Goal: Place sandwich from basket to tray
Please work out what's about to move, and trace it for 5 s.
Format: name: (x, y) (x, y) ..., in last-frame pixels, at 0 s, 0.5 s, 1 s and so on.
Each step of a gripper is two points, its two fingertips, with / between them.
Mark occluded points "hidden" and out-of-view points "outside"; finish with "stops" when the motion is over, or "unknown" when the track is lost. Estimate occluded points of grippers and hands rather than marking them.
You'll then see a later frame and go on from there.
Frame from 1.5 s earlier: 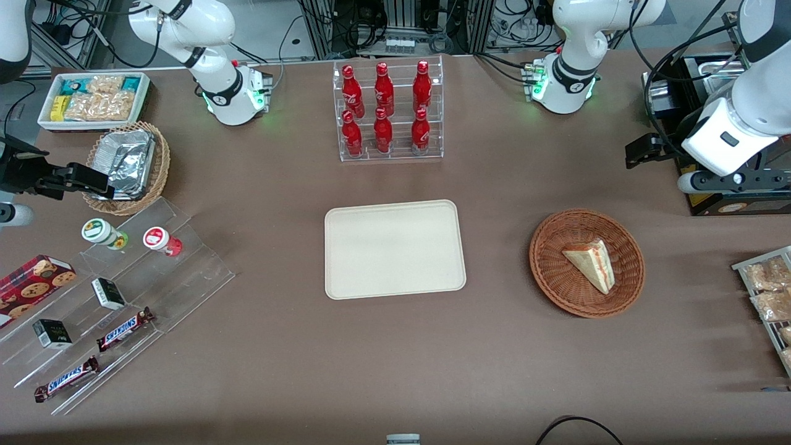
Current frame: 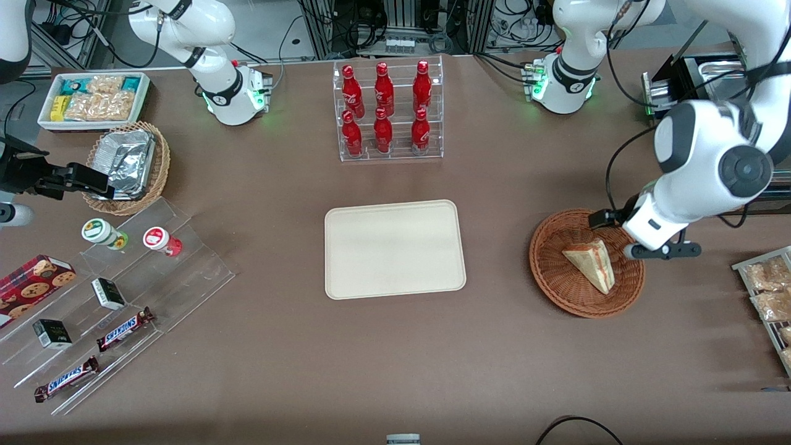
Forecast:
triangular sandwich: (592, 265) (592, 265) (592, 265) (592, 265) (592, 265) (577, 262) (543, 255) (506, 248) (434, 236) (398, 241) (396, 245)
gripper: (594, 226)/(633, 224) (588, 241)/(624, 236) (593, 256)/(623, 239) (591, 264)/(616, 243) (584, 266)/(607, 245) (585, 258)/(595, 248) (577, 246)/(583, 243) (505, 229)/(511, 228) (432, 214)/(438, 214) (396, 226)/(402, 225) (392, 238)/(398, 237)

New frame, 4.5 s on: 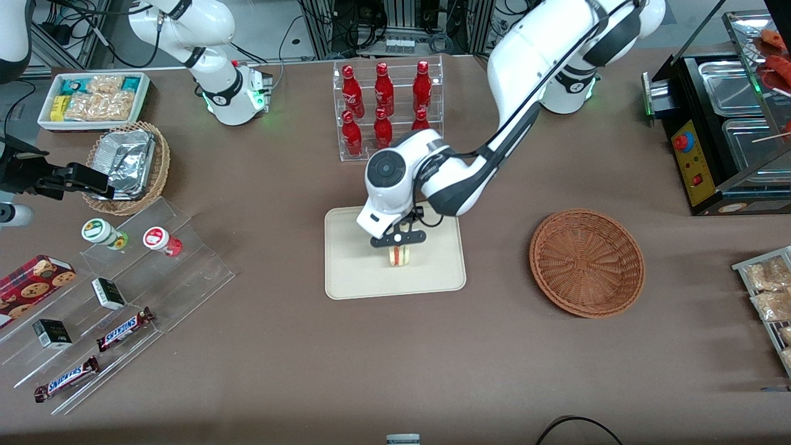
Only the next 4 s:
gripper: (396, 226)/(402, 225) (392, 238)/(398, 237) (392, 237)/(400, 236) (375, 242)/(407, 237) (406, 250)/(444, 238) (473, 260)/(513, 250) (524, 244)/(566, 236) (577, 205)/(622, 202) (629, 164)/(678, 162)

